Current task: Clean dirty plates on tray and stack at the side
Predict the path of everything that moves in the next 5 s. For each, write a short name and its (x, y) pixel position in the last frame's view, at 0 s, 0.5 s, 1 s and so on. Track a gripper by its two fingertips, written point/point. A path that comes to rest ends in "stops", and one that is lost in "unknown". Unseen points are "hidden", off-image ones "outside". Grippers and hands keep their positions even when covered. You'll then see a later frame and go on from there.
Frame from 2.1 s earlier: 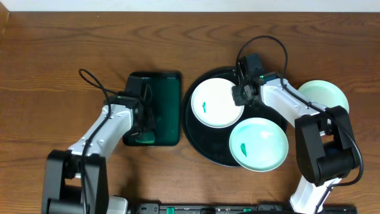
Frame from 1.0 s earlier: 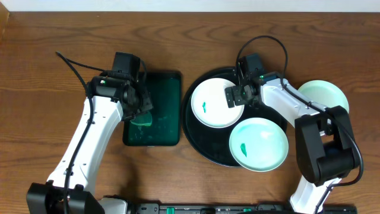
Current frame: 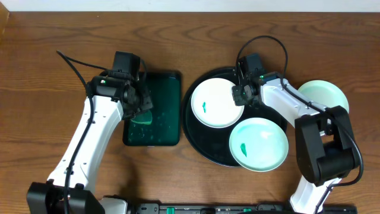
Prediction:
green sponge: (141, 115) (151, 109) (153, 108) (150, 106) (149, 102) (156, 102) (156, 102) (156, 102) (159, 100) (172, 97) (194, 102)
robot's left gripper: (139, 106)/(141, 105) (151, 97)/(152, 97) (151, 97)/(153, 97) (149, 102)/(151, 102) (146, 88)/(147, 88) (157, 92)/(158, 92) (157, 92)/(158, 92) (157, 92)/(158, 92) (157, 92)/(158, 92) (171, 83)/(172, 83) (198, 93)/(199, 93)
robot's right gripper: (240, 96)/(243, 96) (241, 96)/(241, 96) (244, 100)/(244, 100) (247, 98)/(247, 98) (248, 99)/(248, 99) (245, 101)/(247, 101) (240, 100)/(246, 100) (244, 100)/(248, 100) (243, 102)/(243, 102) (239, 102)/(239, 102) (239, 102)/(239, 102)

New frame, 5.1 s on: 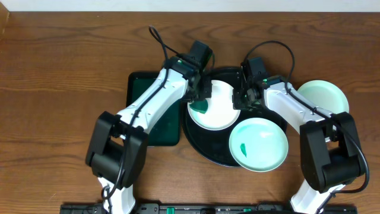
green sponge: (199, 103) (200, 106) (200, 106) (201, 108) (202, 109) (202, 109) (202, 109) (202, 109) (203, 107) (204, 106) (206, 114)
robot's left gripper: (200, 95)/(201, 95) (202, 97)/(203, 97) (200, 98)/(201, 97) (202, 101)/(203, 101) (202, 102)/(203, 102) (203, 103)/(204, 103) (203, 103)/(204, 103) (204, 103)/(205, 103) (210, 104)/(211, 104) (205, 102)/(206, 102) (206, 109)/(207, 109)

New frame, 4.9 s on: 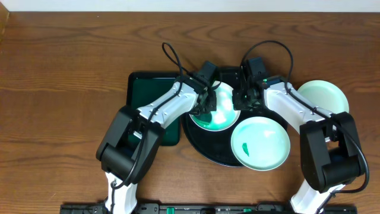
green sponge: (204, 114) (214, 114) (211, 111) (209, 108) (210, 106) (212, 107) (201, 113) (209, 112) (211, 105) (205, 110) (213, 113)
robot's left gripper: (205, 109)/(206, 109) (216, 108)/(217, 108) (207, 92)/(209, 92) (204, 98)/(205, 98) (222, 104)/(223, 104) (212, 100)/(213, 100) (198, 107)/(199, 107) (218, 111)/(220, 111) (215, 97)/(217, 96) (202, 104)/(203, 104) (214, 108)/(215, 108)

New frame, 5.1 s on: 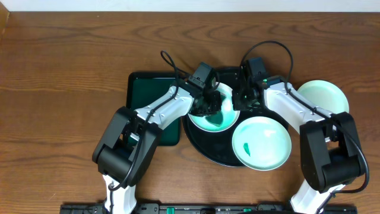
green sponge: (216, 113) (197, 113) (172, 117) (159, 123) (149, 127) (151, 122) (151, 124) (150, 124) stops
robot's left gripper: (217, 110)/(219, 110) (211, 96)/(212, 96) (146, 110)/(148, 110) (142, 119)/(143, 119) (146, 120)/(147, 120) (148, 117)/(149, 117) (148, 121)/(150, 120) (139, 120)/(155, 116) (103, 108)/(122, 98) (81, 118)/(102, 103) (81, 118)/(102, 103)

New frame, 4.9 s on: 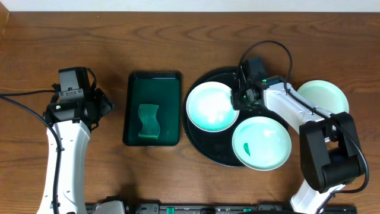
white plate: (213, 106) (213, 106) (213, 105) (213, 103) (213, 102) (214, 102) (215, 102) (218, 100) (222, 97) (212, 93) (194, 87)
robot's right gripper: (232, 102)/(241, 101) (234, 100)/(240, 100) (235, 102)/(238, 101) (236, 100)/(236, 100) (238, 94)/(238, 94) (238, 94)/(238, 94) (239, 95)/(239, 95) (242, 95)/(242, 95) (243, 97)/(243, 97) (256, 84)/(256, 84) (227, 73)/(227, 73)

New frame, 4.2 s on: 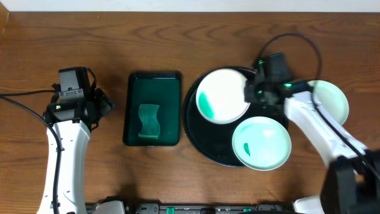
white plate: (223, 96) (205, 91) (187, 85) (169, 79) (168, 75) (158, 65) (150, 63) (148, 65) (146, 65) (155, 59) (160, 62)
robot's right gripper: (250, 89)/(250, 89) (251, 79)/(251, 79) (212, 72)/(212, 72) (196, 75)/(196, 75) (195, 69)/(195, 69) (187, 54)/(187, 54) (162, 53)/(162, 53) (152, 60)/(152, 60) (154, 58)/(154, 58) (161, 54)/(161, 54) (182, 63)/(182, 63)

